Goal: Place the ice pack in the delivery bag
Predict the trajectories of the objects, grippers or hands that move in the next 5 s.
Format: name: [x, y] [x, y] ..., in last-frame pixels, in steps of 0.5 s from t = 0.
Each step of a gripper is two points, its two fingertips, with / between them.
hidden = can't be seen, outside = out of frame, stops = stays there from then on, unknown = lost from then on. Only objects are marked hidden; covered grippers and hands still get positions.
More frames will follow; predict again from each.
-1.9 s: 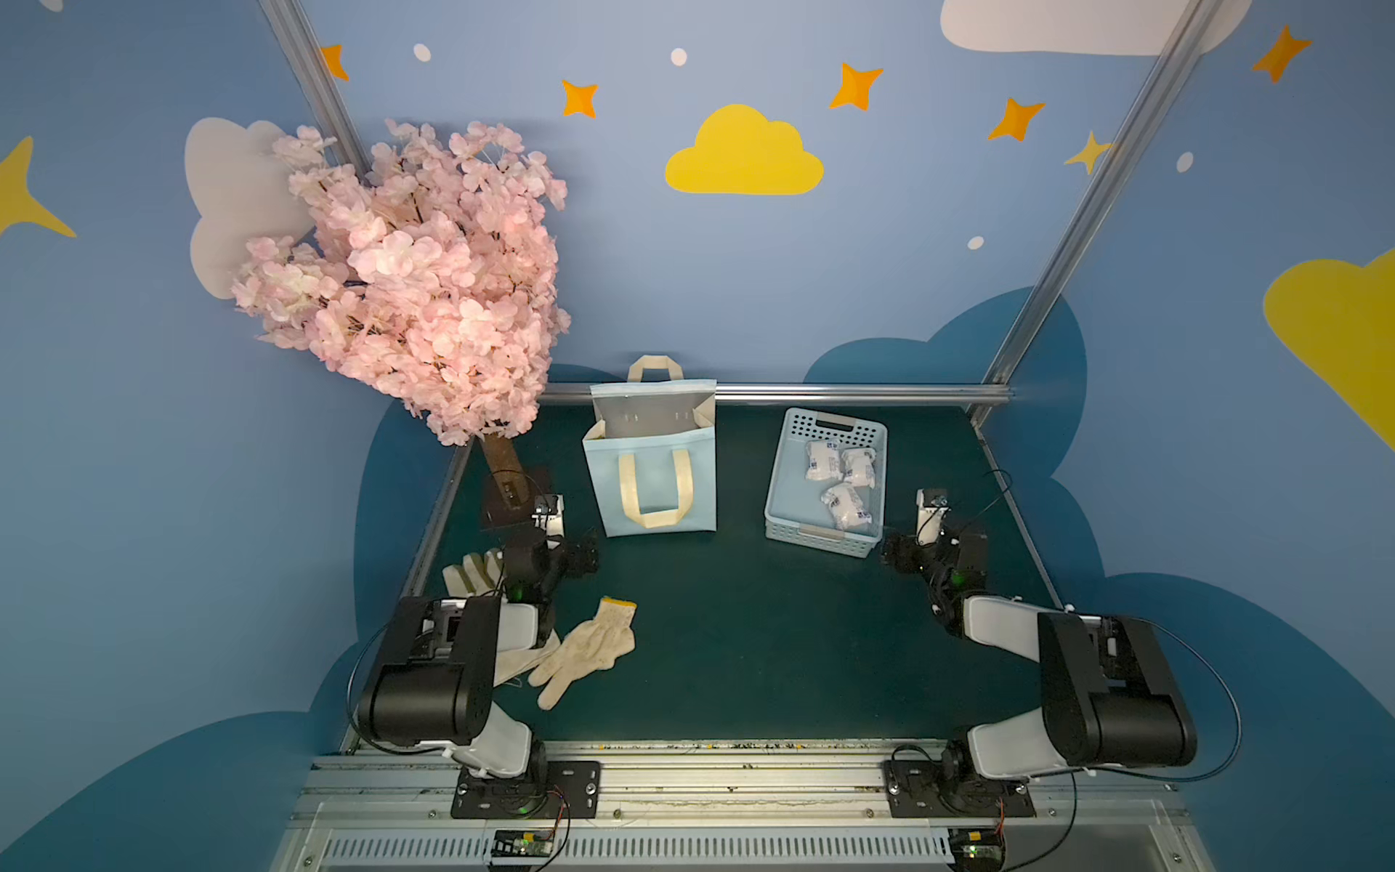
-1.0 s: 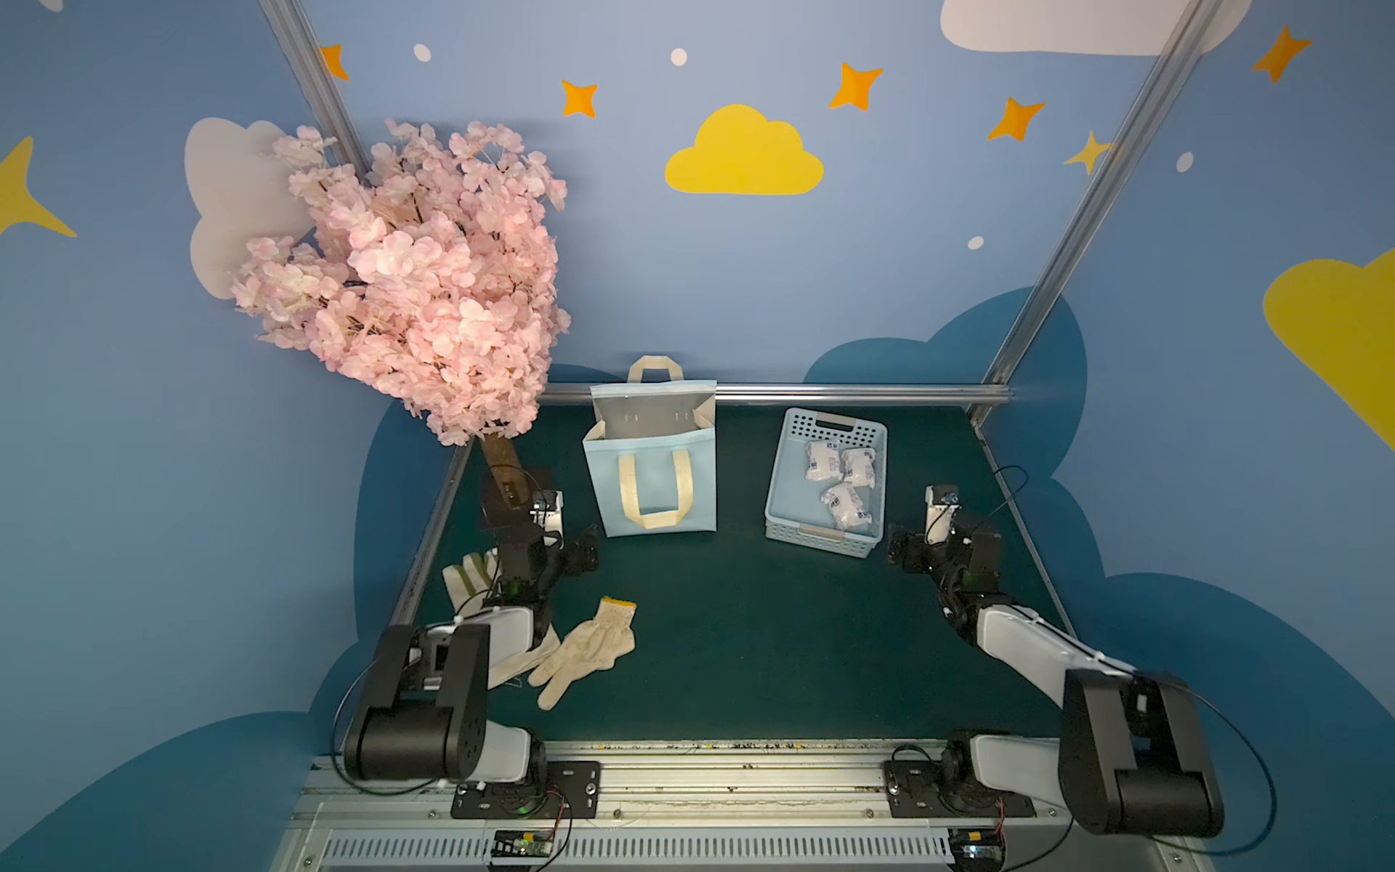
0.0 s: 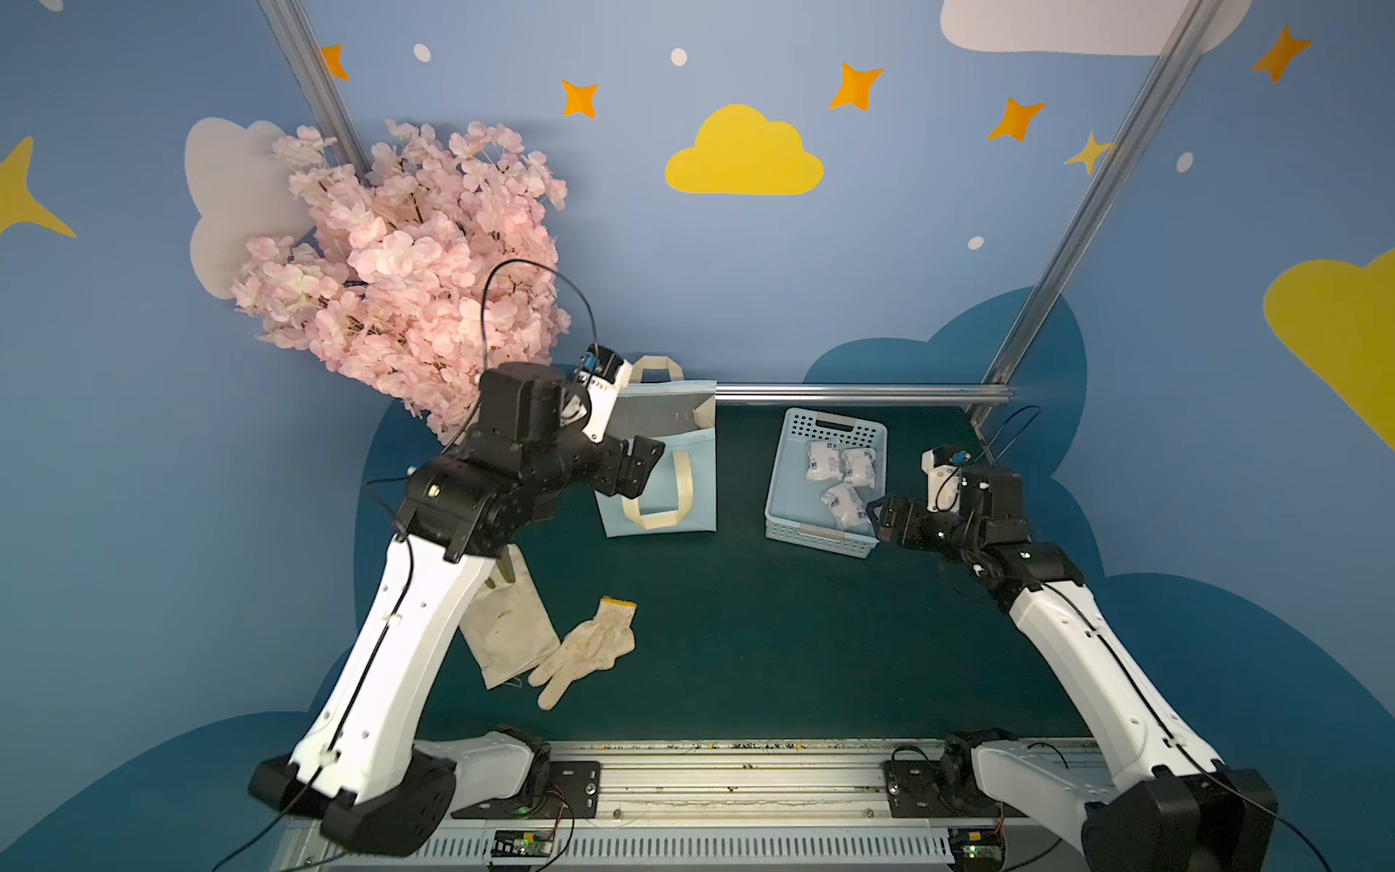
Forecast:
light blue insulated delivery bag: [652, 458] [652, 458] [652, 458] [650, 461] [685, 456] [705, 473] [718, 491] [719, 513] [748, 528] [743, 523] [754, 531]
light blue plastic basket: [826, 482] [826, 482] [826, 482] [826, 482] [826, 482] [826, 482] [828, 485] [872, 528] stops
white ice pack: [846, 506] [846, 506] [846, 506] [846, 506] [846, 506] [846, 506] [849, 508] [890, 551] [896, 558] [896, 558] [891, 530]
white ice pack: [824, 462] [824, 462] [824, 462] [824, 462] [824, 462] [824, 462] [824, 464] [858, 502] stops
white ice pack: [859, 467] [859, 467] [859, 467] [859, 467] [859, 467] [859, 467] [859, 468] [895, 506] stops
robot's left gripper: [599, 421]/[656, 445] [633, 374]/[678, 399] [631, 368]/[674, 395] [653, 389]/[670, 400] [671, 399]/[671, 399] [680, 410]/[680, 410] [700, 435]/[700, 435] [710, 458]/[710, 458] [730, 467]/[730, 466] [740, 473]/[740, 473] [741, 473]/[742, 473]
robot's right gripper: [869, 507]/[919, 515] [873, 504]/[924, 514] [878, 504]/[930, 514] [877, 507]/[929, 517] [874, 505]/[927, 514] [873, 494]/[917, 503] [878, 509]/[883, 510] [929, 556]/[941, 558] [895, 529]/[941, 529] [871, 567]/[914, 566] [884, 550]/[903, 550]

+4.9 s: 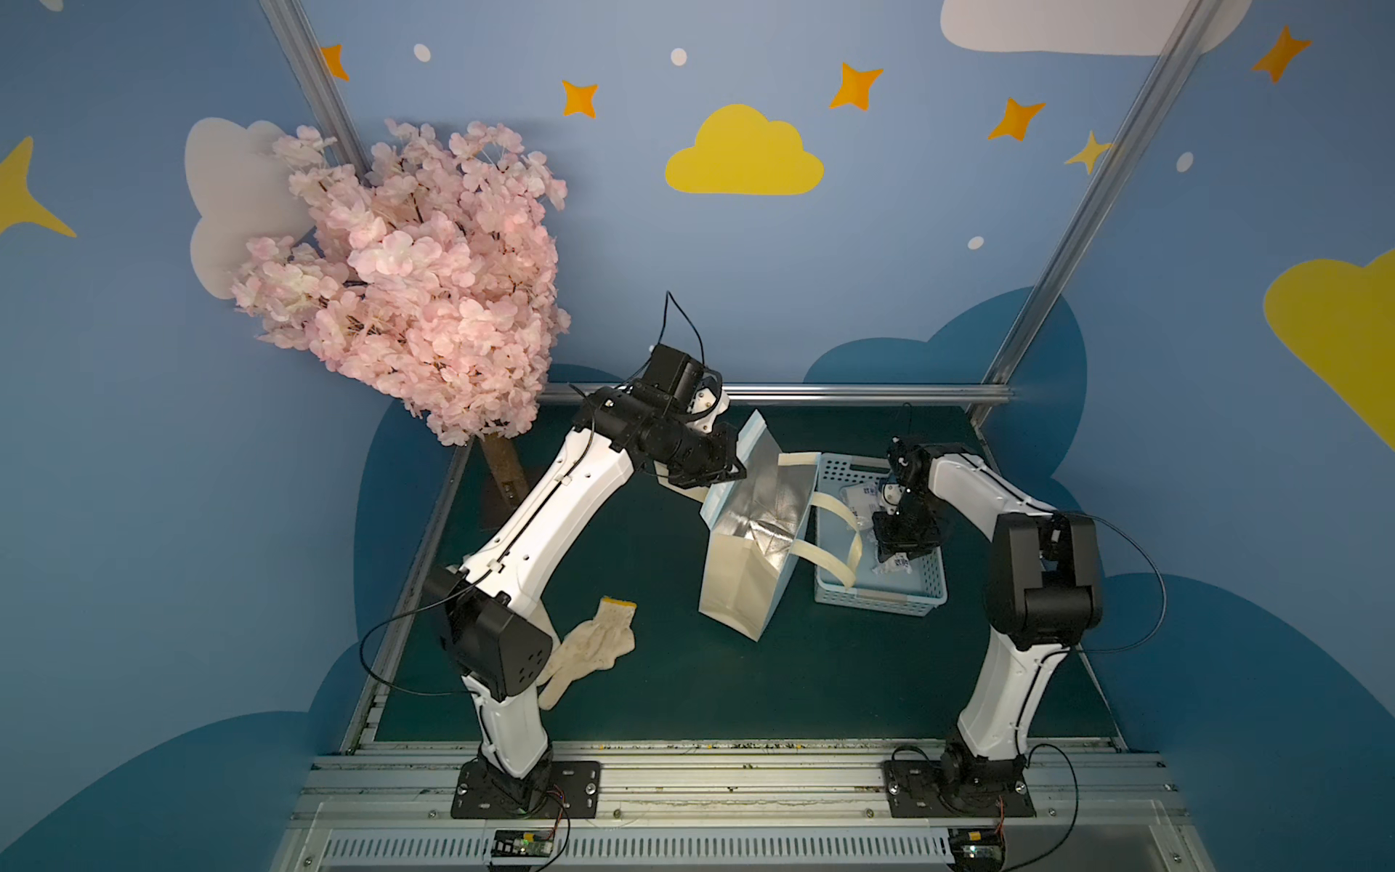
white ice pack: [894, 549] [878, 451] [748, 477] hidden hidden hidden hidden hidden hidden hidden hidden
white ice pack: [863, 508] [863, 508] [863, 508] [863, 508] [863, 508] [863, 510] [854, 467] [820, 460] [765, 520] [757, 532] [758, 532]
robot's right gripper: [882, 559]/[902, 559] [868, 474]/[888, 472] [749, 490]/[777, 473] [839, 438]/[887, 434] [843, 490]/[888, 492] [843, 508]/[875, 507] [854, 494]/[882, 492] [795, 452]/[823, 440] [749, 460]/[797, 438] [870, 460]/[925, 458] [877, 509]/[926, 505]

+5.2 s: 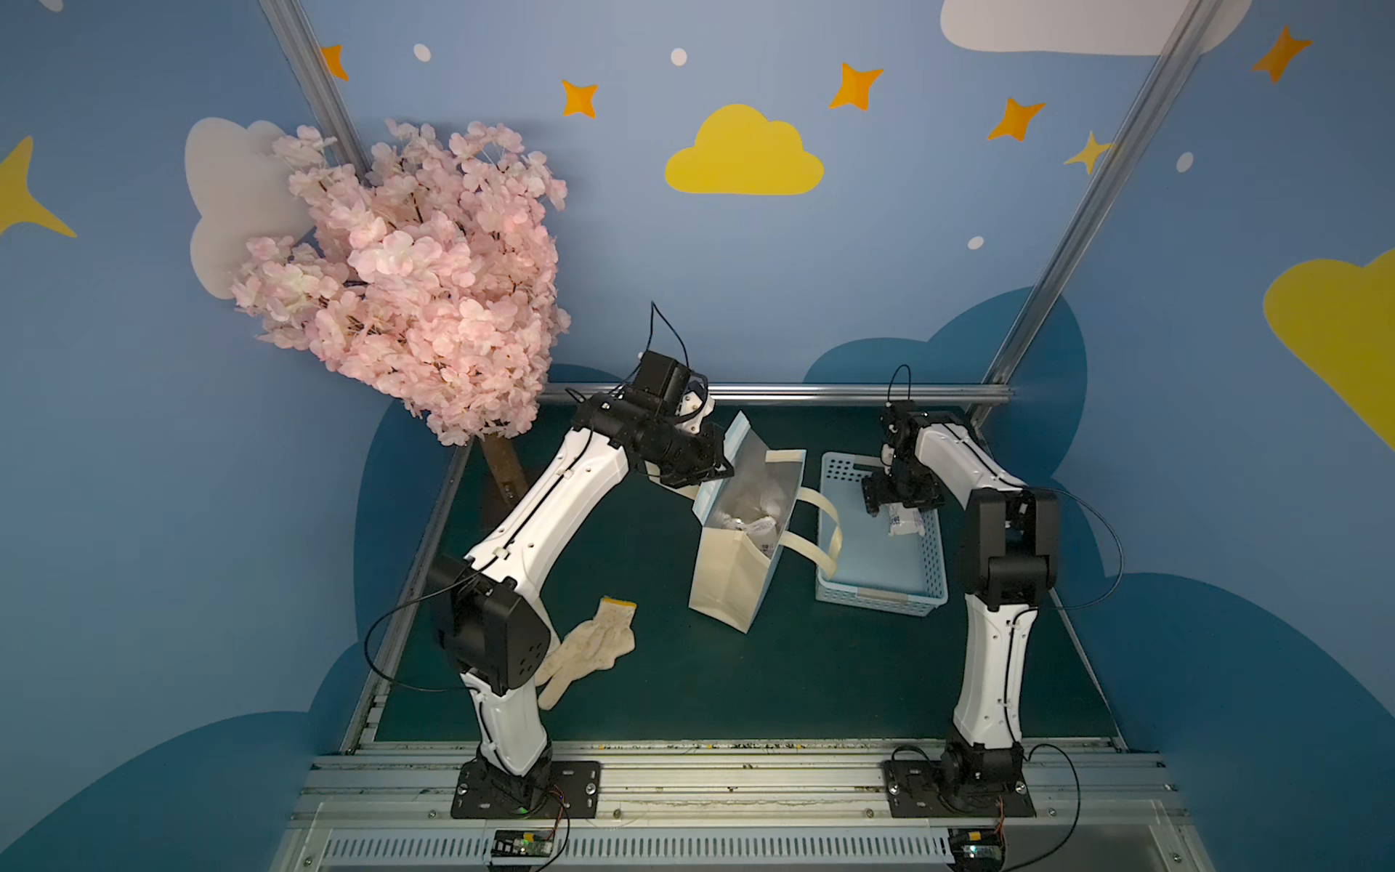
white ice pack: [905, 514] [902, 523] [893, 529] [876, 554] [857, 550] [808, 529] [759, 508] stops
robot's left gripper: [730, 470]/[730, 470] [730, 470]/[730, 470] [730, 471]/[731, 471] [729, 472]/[729, 472] [728, 473]/[728, 473] [721, 474]/[721, 474] [717, 475]/[717, 475] [692, 486]/[713, 481] [683, 490]/[724, 492] [697, 501]/[710, 503] [704, 508]/[704, 508]
robot's right gripper: [876, 514]/[922, 510] [889, 521]/[910, 520] [891, 496]/[907, 496] [857, 538]/[907, 542] [869, 564]/[888, 565] [838, 459]/[858, 456] [729, 475]/[751, 461] [755, 450]/[799, 425] [768, 450]/[813, 427] [775, 456]/[820, 433] [755, 512]/[778, 470]

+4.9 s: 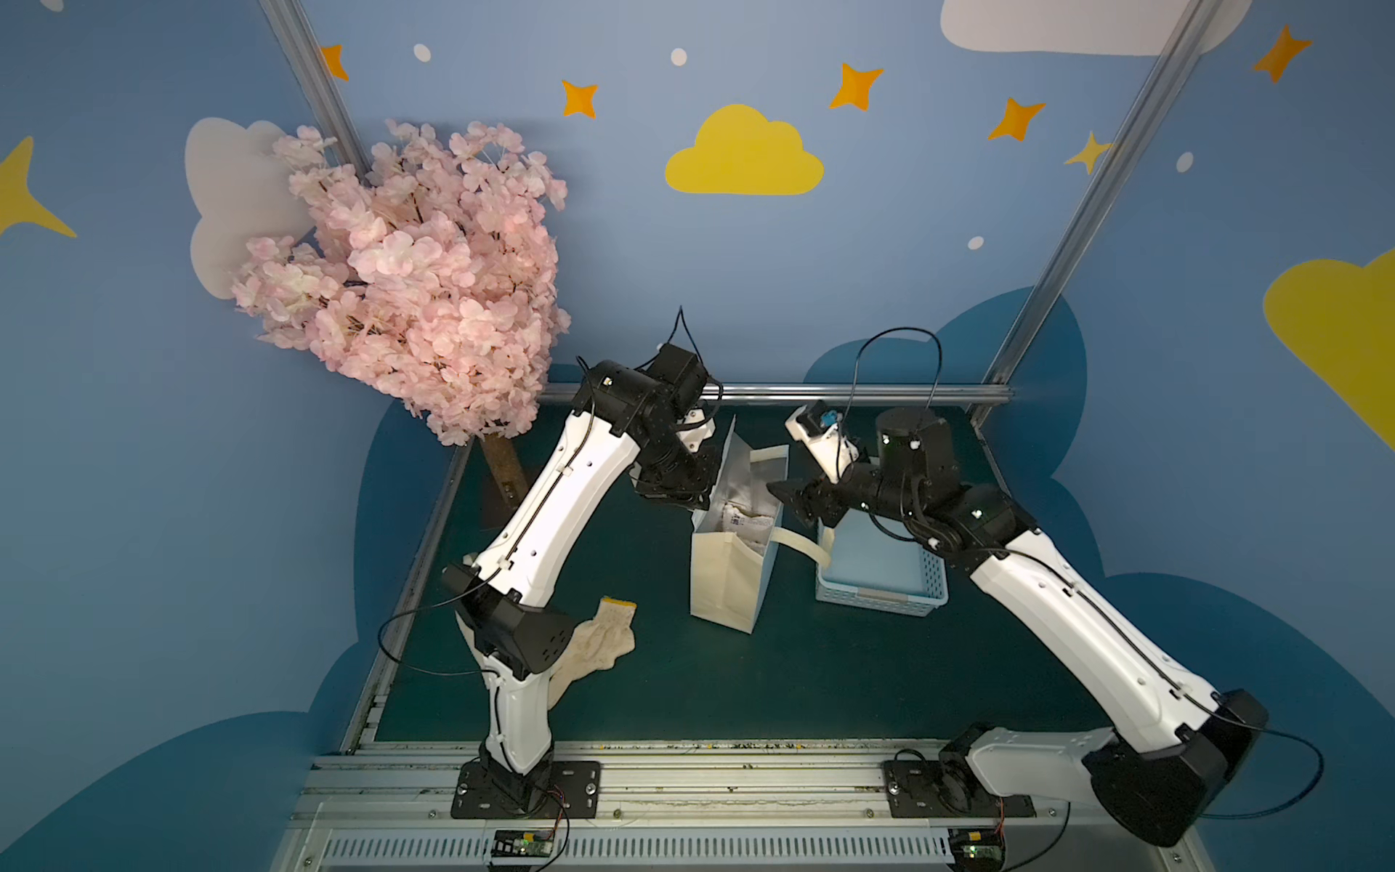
robot's right gripper: [769, 485]/[800, 450] [710, 539]/[718, 497] [701, 535]/[707, 495] [705, 535]/[710, 494] [731, 541]/[746, 474] [745, 536]/[759, 483] [718, 528]/[721, 507] [707, 524]/[709, 504] [703, 528]/[704, 509] [703, 522]/[704, 511] [710, 515]/[712, 499]

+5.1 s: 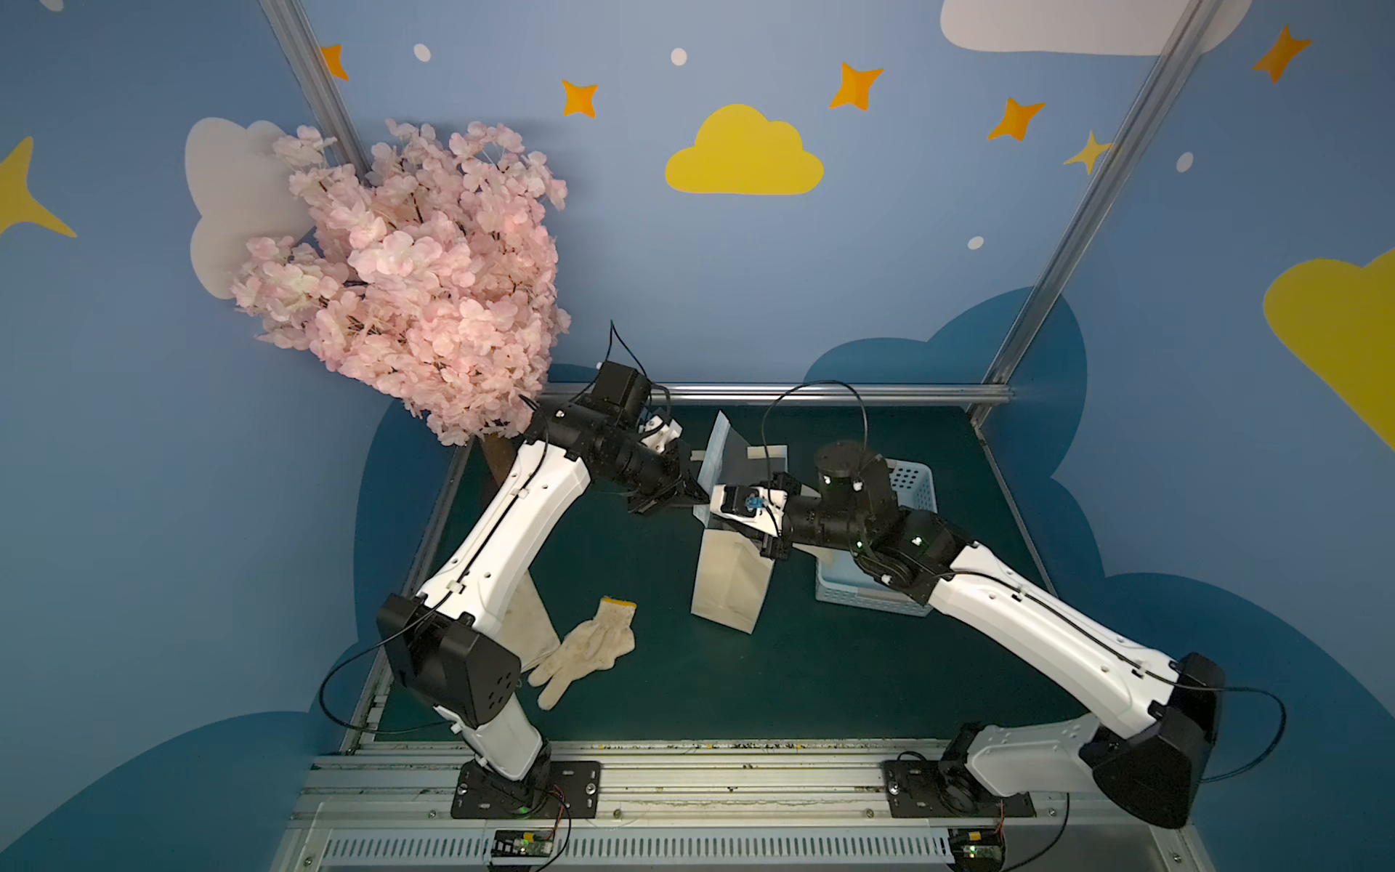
robot's left gripper: [706, 499]/[706, 499] [709, 498]/[709, 498] [709, 498]/[709, 498] [709, 498]/[709, 498] [709, 498]/[709, 498] [709, 497]/[709, 497] [692, 502]/[717, 486] [682, 486]/[711, 470] [698, 495]/[707, 492] stops

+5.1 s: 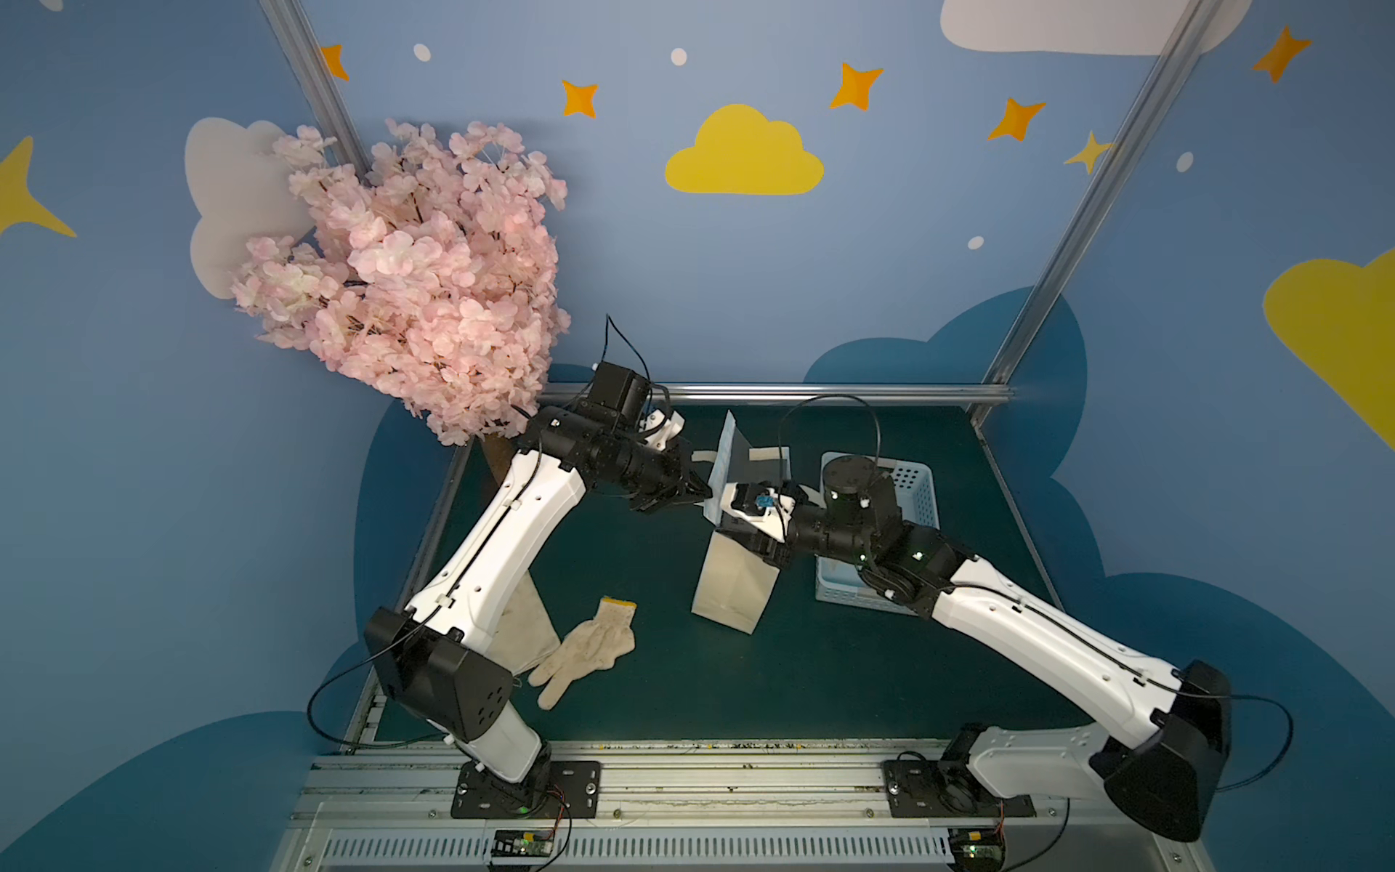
robot's right gripper: [717, 529]/[727, 498] [725, 501]/[743, 483] [707, 518]/[724, 511] stops

